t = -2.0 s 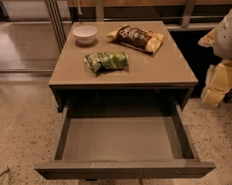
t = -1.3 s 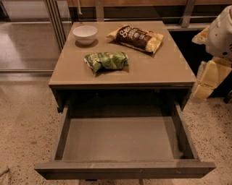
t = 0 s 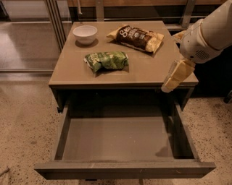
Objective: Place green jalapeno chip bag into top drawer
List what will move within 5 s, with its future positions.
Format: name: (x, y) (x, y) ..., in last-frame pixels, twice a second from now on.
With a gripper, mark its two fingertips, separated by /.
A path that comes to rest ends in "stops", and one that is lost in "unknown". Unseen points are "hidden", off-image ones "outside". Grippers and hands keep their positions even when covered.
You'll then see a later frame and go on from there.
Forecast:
green jalapeno chip bag: (106, 61) (106, 61) (106, 61) (106, 61) (106, 61) (106, 61) (106, 61) (105, 60) (104, 61) (103, 65) (103, 73)
robot gripper with yellow fingers: (165, 90)/(172, 38) (149, 83)/(158, 35) (134, 78)/(143, 34) (135, 79)/(141, 35) (130, 81)/(135, 35) (122, 77)/(128, 40) (115, 68)/(120, 48) (114, 62)/(117, 53) (113, 60)/(115, 55) (113, 61)/(115, 56) (113, 65)/(115, 59)

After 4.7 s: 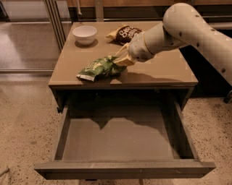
green jalapeno chip bag: (103, 68) (103, 75) (106, 83) (109, 96) (107, 113) (105, 123) (105, 122) (113, 124) (116, 124) stops
robot gripper with yellow fingers: (113, 62)/(115, 57) (113, 66)/(114, 61) (116, 72)/(117, 67) (120, 85)/(121, 79) (119, 103)/(121, 97) (118, 113)/(119, 108) (117, 112)/(119, 107) (124, 115)/(126, 110) (127, 116)/(128, 112) stops

